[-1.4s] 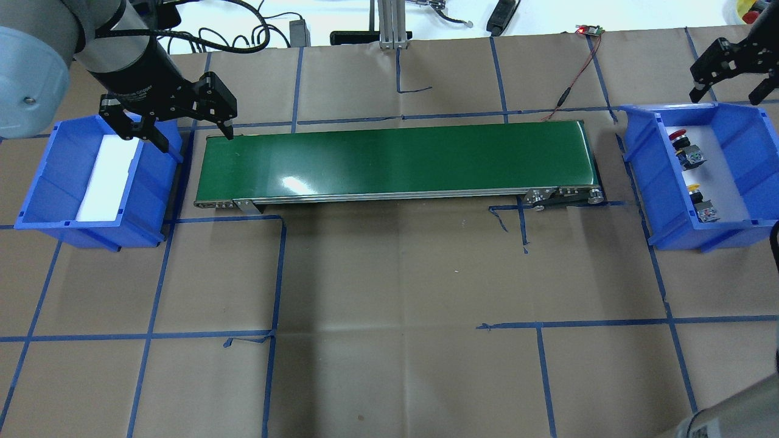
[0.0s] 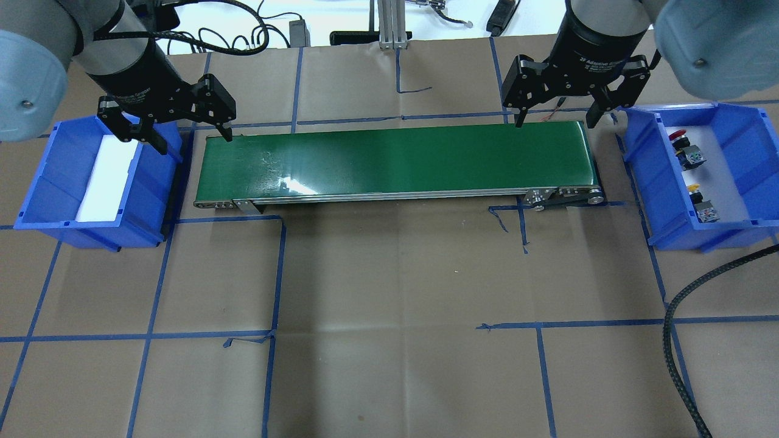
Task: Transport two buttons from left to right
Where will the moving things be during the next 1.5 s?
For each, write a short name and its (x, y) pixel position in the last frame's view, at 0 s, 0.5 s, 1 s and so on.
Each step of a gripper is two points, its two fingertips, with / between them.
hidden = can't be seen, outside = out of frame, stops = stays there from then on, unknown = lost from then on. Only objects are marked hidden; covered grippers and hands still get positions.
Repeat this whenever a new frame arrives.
robot's right gripper: (520, 122)/(586, 124) (526, 141)/(594, 140) stops

